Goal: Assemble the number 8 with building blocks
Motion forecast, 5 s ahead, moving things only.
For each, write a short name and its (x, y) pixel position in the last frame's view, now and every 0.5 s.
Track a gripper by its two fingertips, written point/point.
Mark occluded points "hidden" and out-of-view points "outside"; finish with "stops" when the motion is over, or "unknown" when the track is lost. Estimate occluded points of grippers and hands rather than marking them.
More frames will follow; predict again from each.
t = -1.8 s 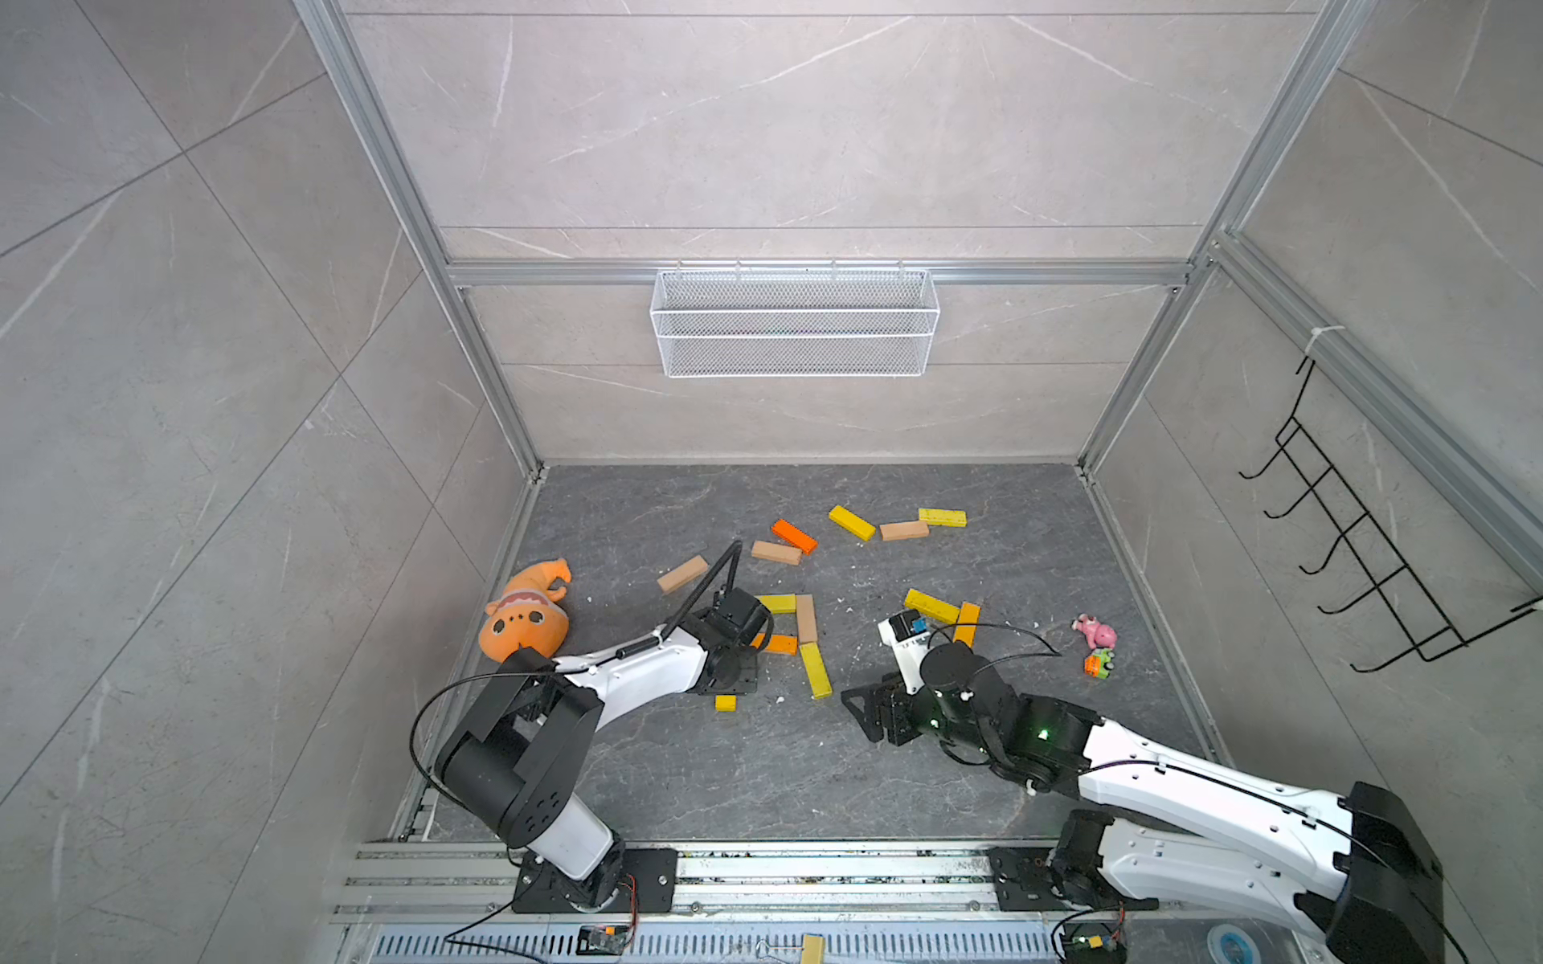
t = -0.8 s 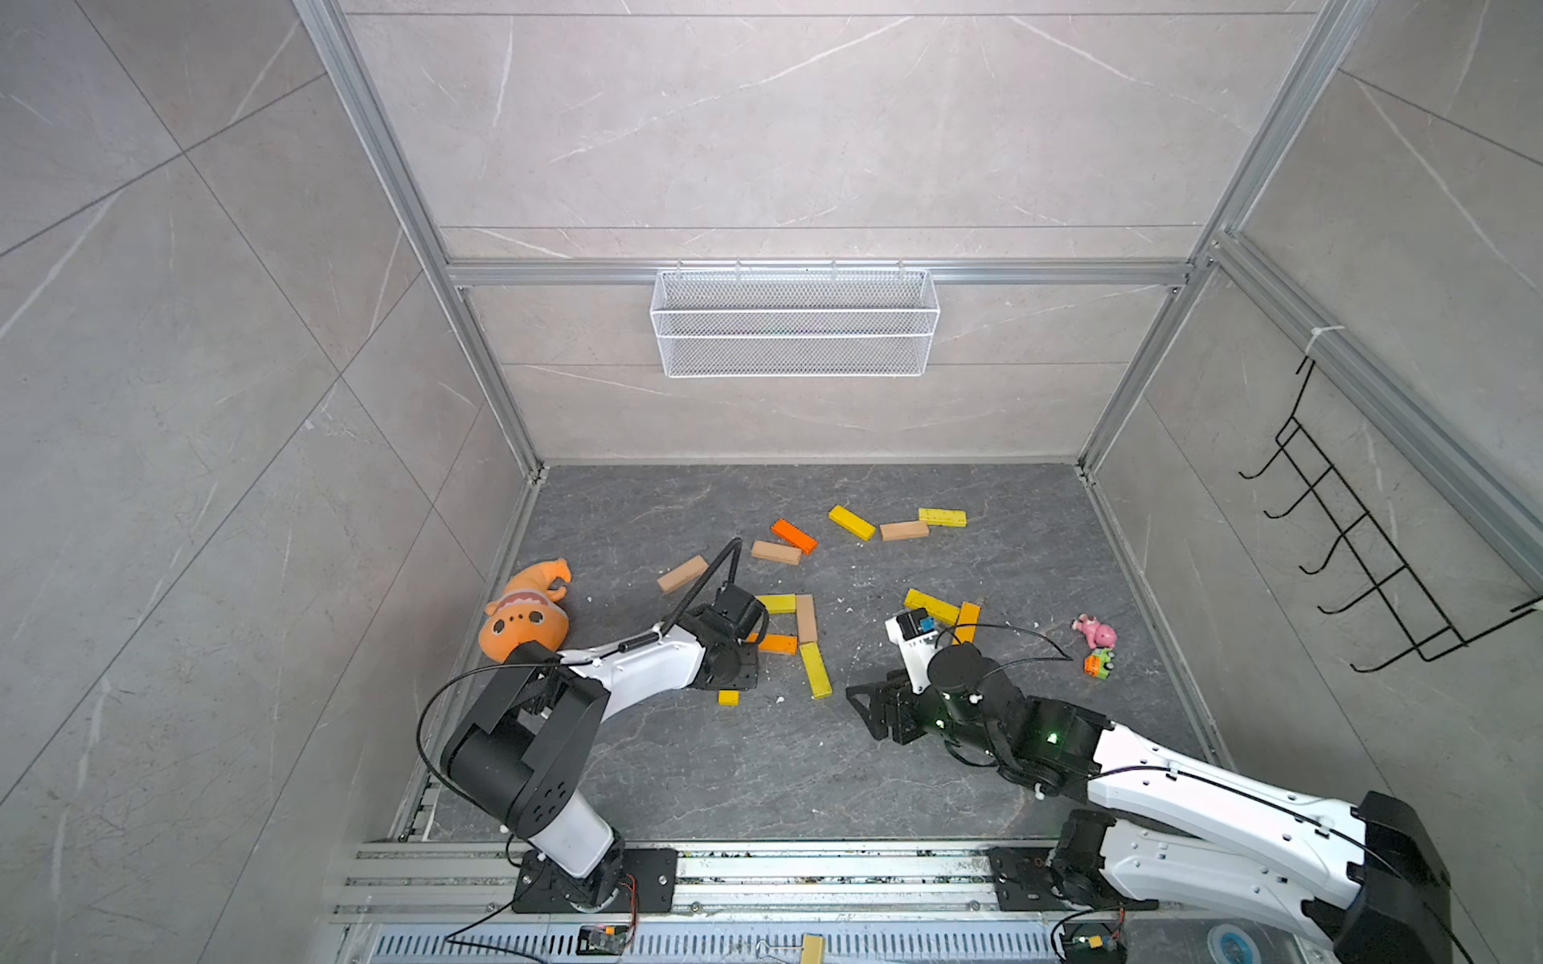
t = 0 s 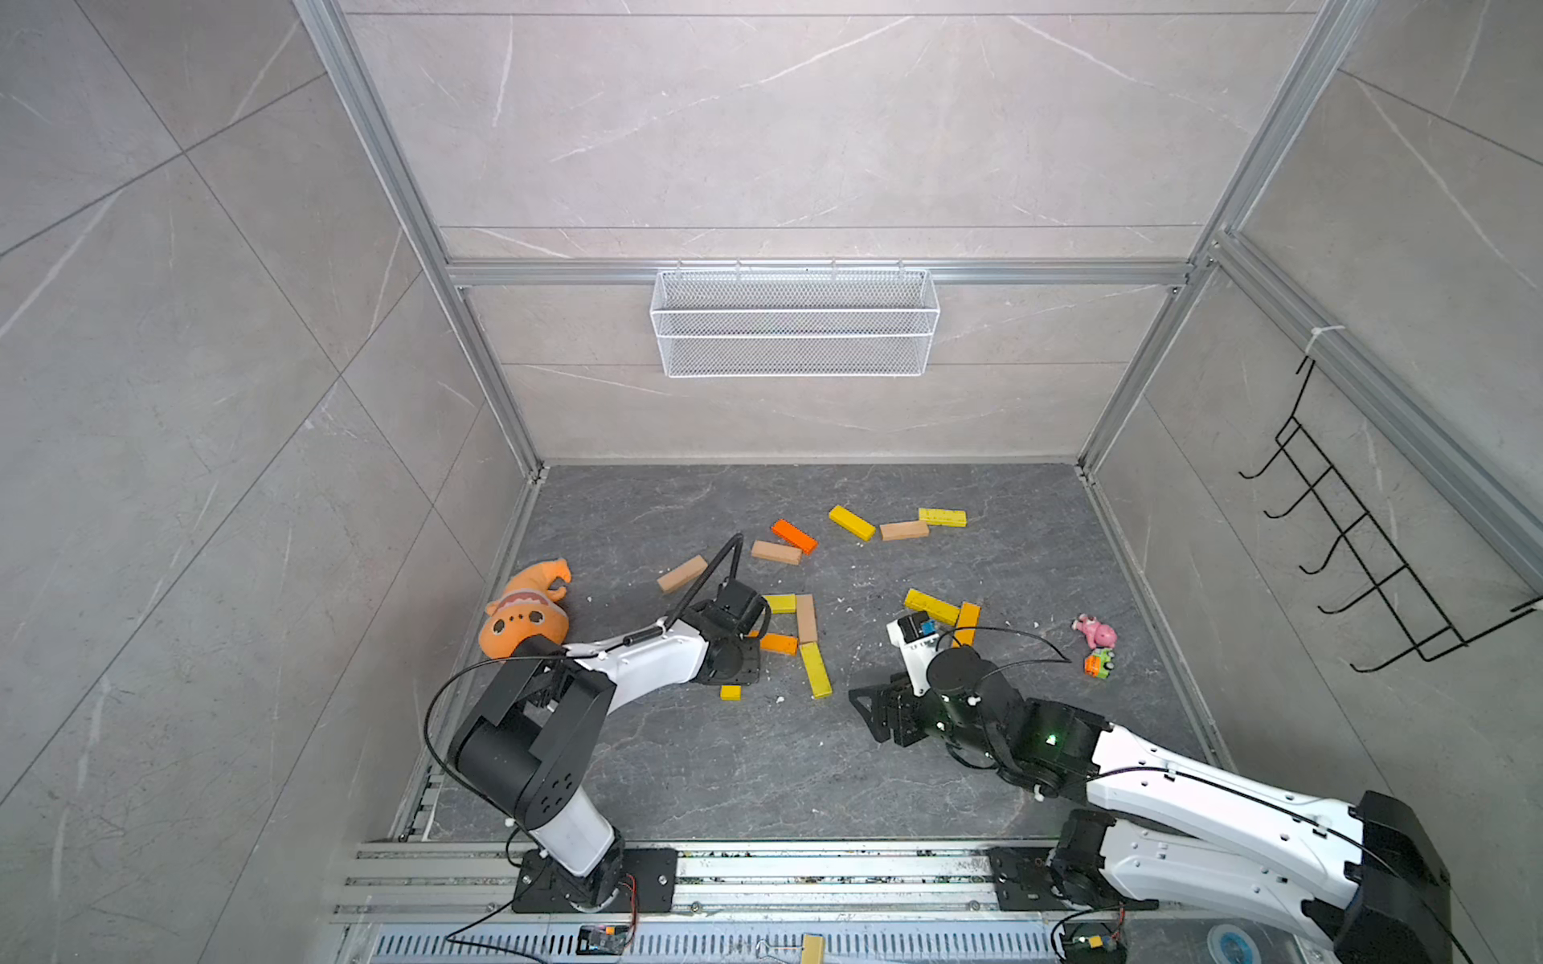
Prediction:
robot's right gripper: (850, 696)/(890, 681) (851, 697)/(890, 682) (835, 682)/(862, 673) (793, 667)/(794, 667) (769, 667)/(771, 667) (750, 663)/(751, 662) (744, 660)/(745, 660) (757, 639)/(758, 639) (754, 608)/(755, 608) (752, 615)/(753, 614) (751, 621)/(752, 620)

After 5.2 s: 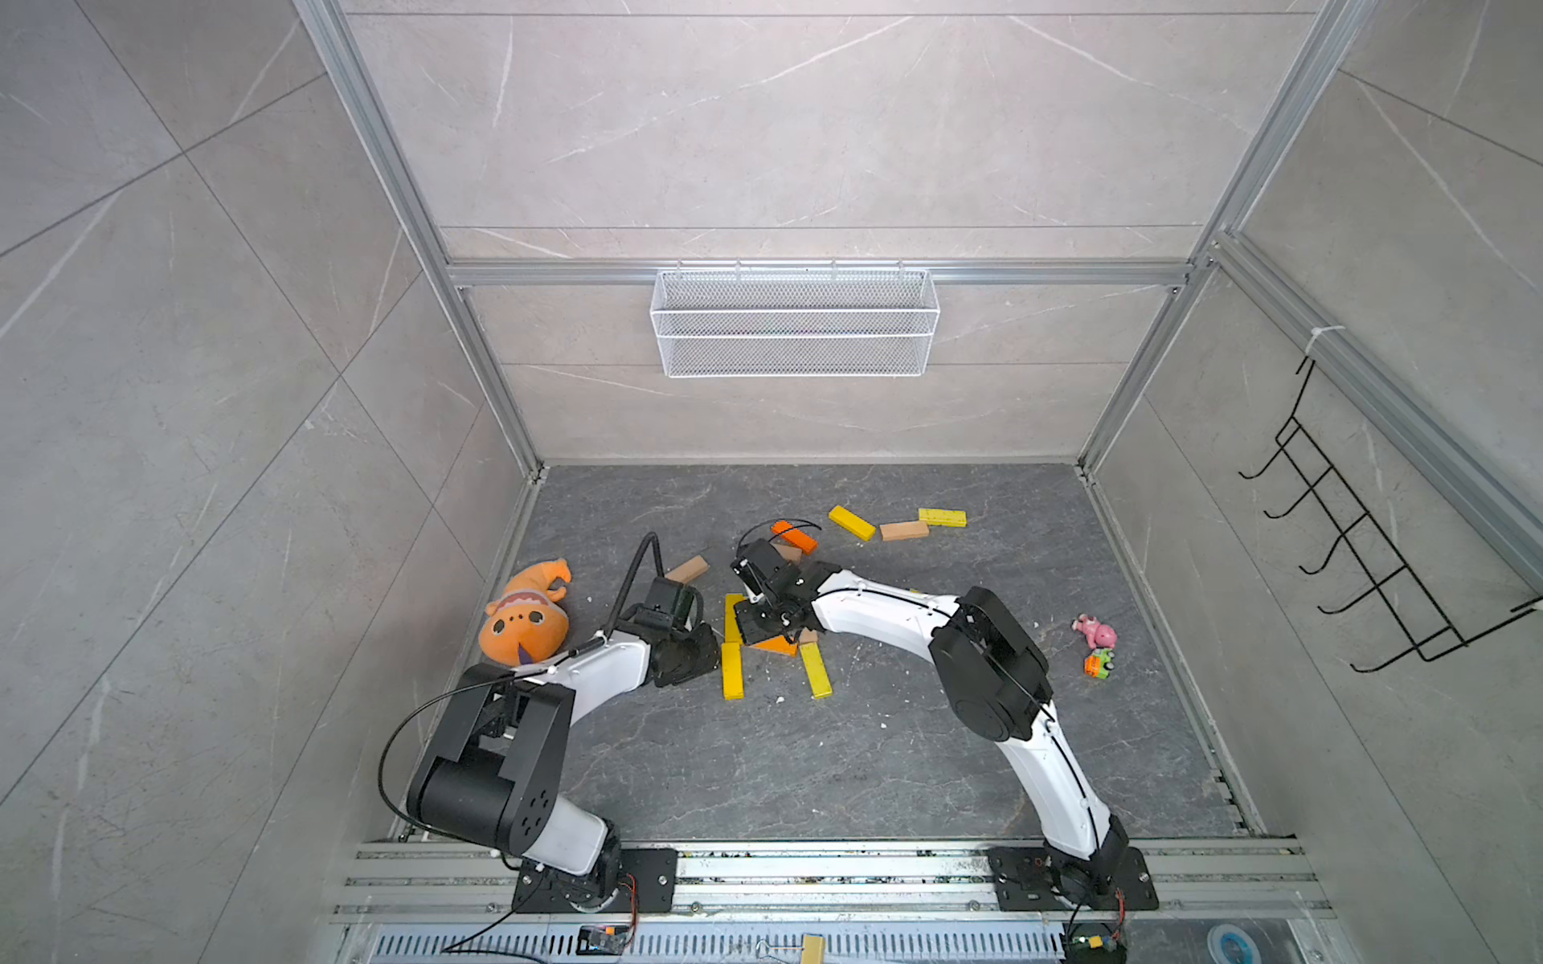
yellow block: hidden hidden hidden hidden (931, 605) hidden hidden (931, 606) (933, 610) (922, 615) (869, 627)
robot's right gripper: (750, 624)/(751, 623) (749, 625)/(750, 625) (748, 626)/(750, 625) (750, 630)/(751, 629) (750, 628)/(751, 628) (798, 626)/(800, 625) (882, 609)/(921, 605) (906, 601)/(943, 594) (907, 603)/(938, 594) (918, 611)/(935, 606) (884, 616)/(898, 609)

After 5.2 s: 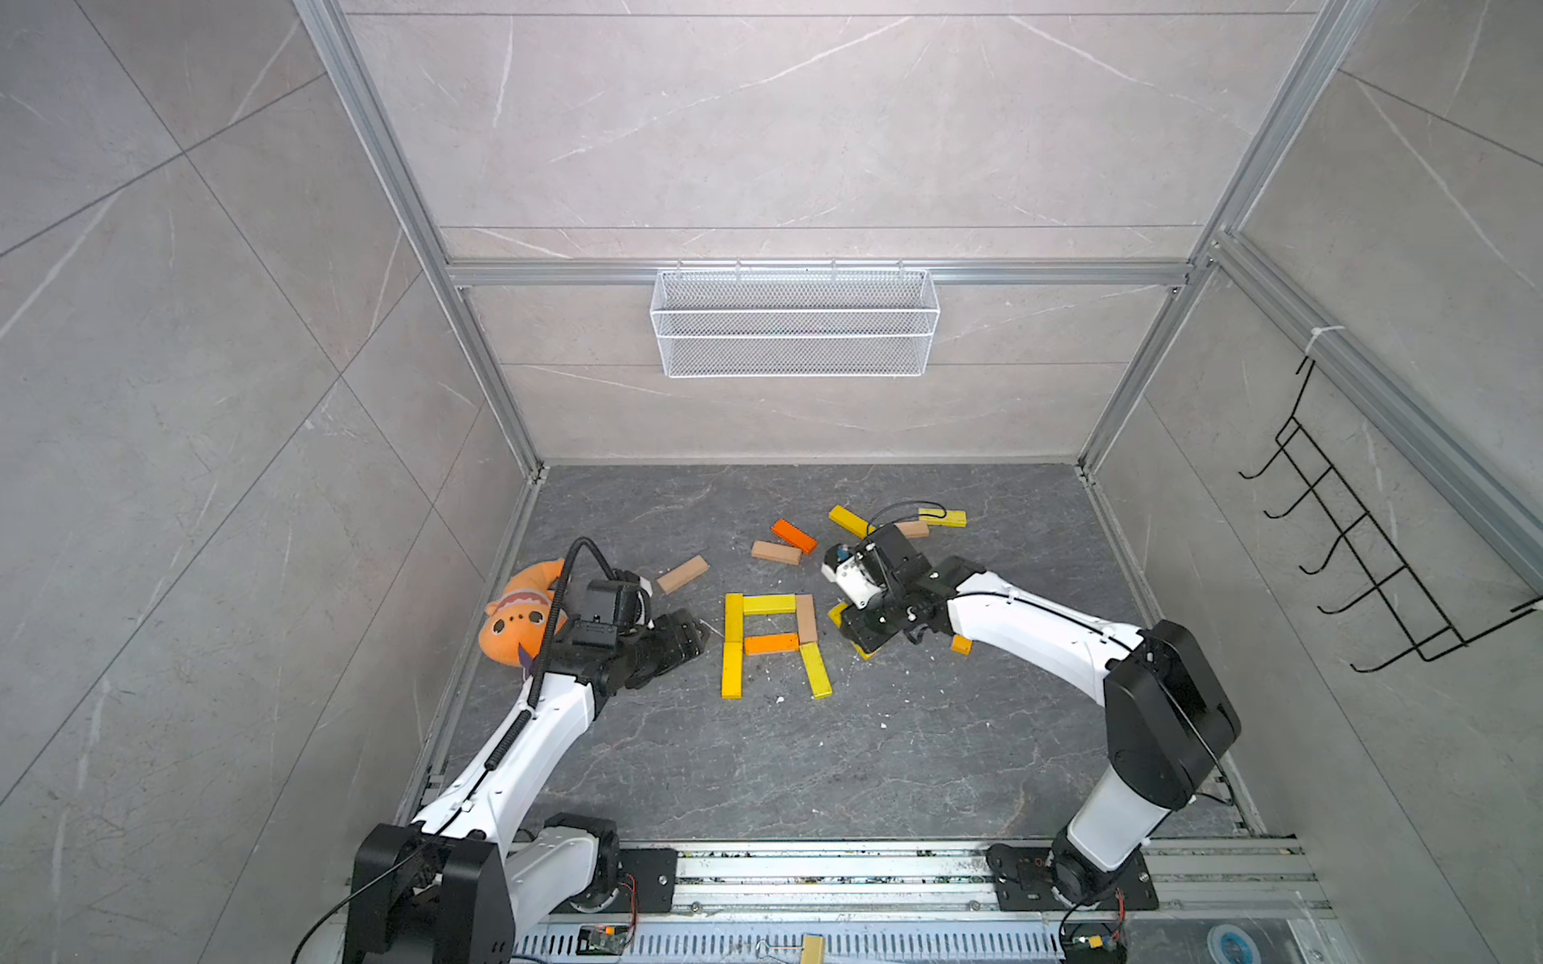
yellow block: (851, 631) (779, 679) (774, 693) stops
robot's right gripper: (845, 632)/(858, 622) (772, 687)/(780, 671) (763, 702)/(770, 685) (764, 702)/(771, 684) (762, 712)/(775, 679) (783, 710)/(802, 687) (782, 718)/(803, 707) (784, 717)/(800, 709) (788, 710)/(805, 703) (780, 709)/(805, 699) (772, 705)/(799, 695)

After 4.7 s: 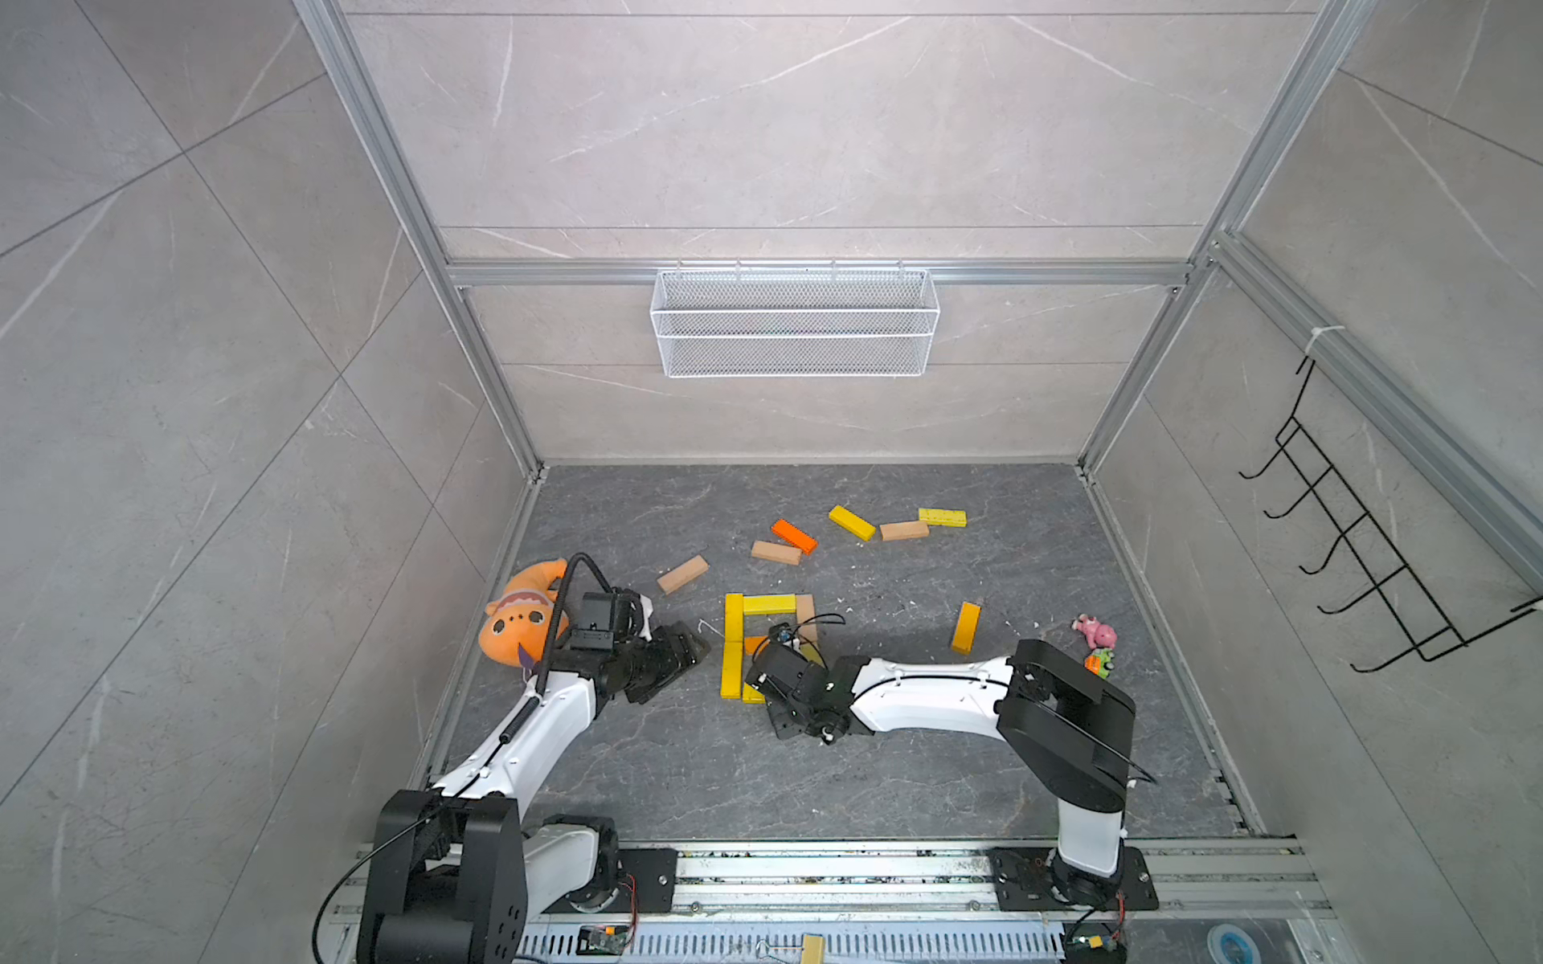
robot's left gripper: (674, 673)/(708, 648) (674, 672)/(708, 647) (677, 673)/(711, 648) (679, 674)/(713, 649) (684, 677)/(718, 652) (701, 680)/(735, 657) (709, 679)/(743, 657) (714, 676)/(749, 655) stops
robot's right gripper: (777, 708)/(803, 698) (772, 705)/(800, 695) (772, 702)/(801, 692) (768, 699)/(798, 691) (780, 694)/(807, 685) (833, 659)/(846, 657) (840, 677)/(850, 675) (825, 680)/(835, 679) stops

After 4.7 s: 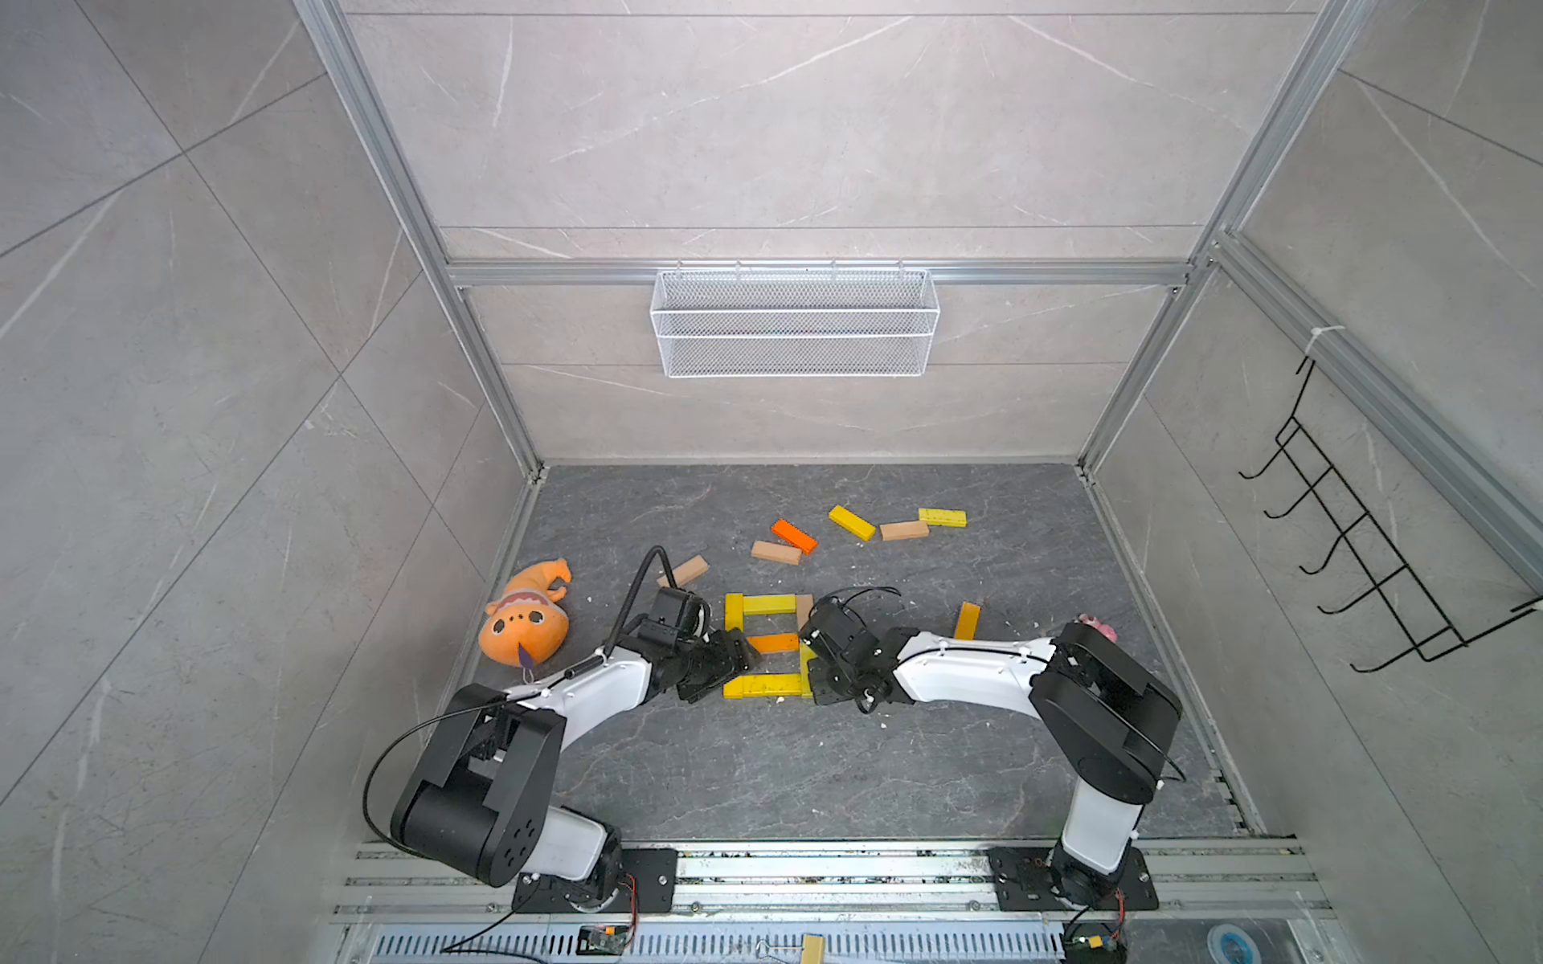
amber block: (967, 627) hidden hidden (967, 627) (966, 627) (939, 618) (891, 606) (873, 609) (869, 612) stops
robot's left gripper: (724, 680)/(760, 659) (712, 662)/(750, 643) (709, 628)/(753, 619) (703, 629)/(755, 620) (702, 638)/(754, 629) (703, 641)/(754, 632) (703, 643)/(754, 634) (702, 646)/(753, 636) (702, 648)/(753, 638) (702, 649)/(753, 638) (698, 638)/(748, 626)
robot's right gripper: (822, 679)/(830, 678) (835, 671)/(850, 668) (902, 623)/(931, 625) (952, 619)/(982, 628) (952, 629)/(973, 635) (928, 618)/(945, 621) (874, 606)/(890, 605) (859, 611)/(875, 611) (854, 618)/(872, 618) stops

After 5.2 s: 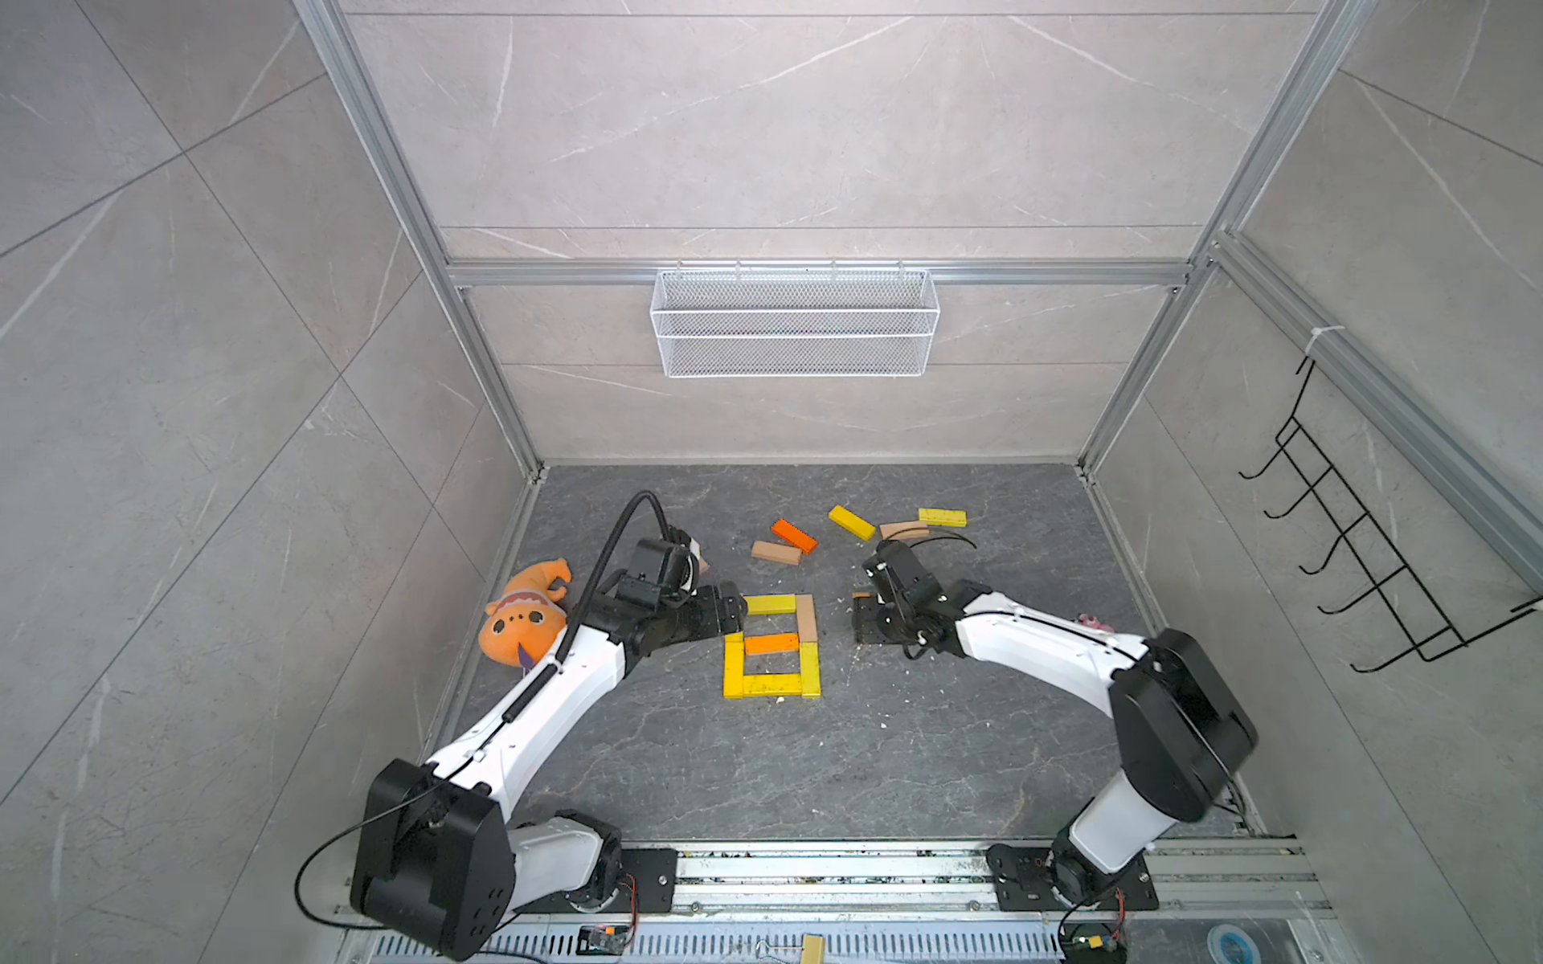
natural wooden block: (682, 574) (682, 574) (682, 574) (682, 574) (687, 577) (701, 571) (770, 552) (869, 561) (907, 593) (916, 609) (916, 617)
robot's left gripper: (692, 619)/(744, 607) (659, 569)/(713, 574) (656, 563)/(701, 574) (667, 571)/(705, 581) (677, 574)/(701, 580) (695, 577)/(709, 582) (763, 545)/(775, 555) (864, 554)/(873, 568) (901, 590)/(909, 604) (914, 604)/(921, 618) (910, 603)/(922, 627)
robot's right gripper: (854, 621)/(889, 621) (848, 653)/(893, 644) (851, 657)/(895, 646) (858, 656)/(904, 645) (862, 656)/(907, 646) (868, 659)/(914, 650) (897, 662)/(944, 659) (935, 663)/(986, 668) (944, 672)/(997, 679) stops

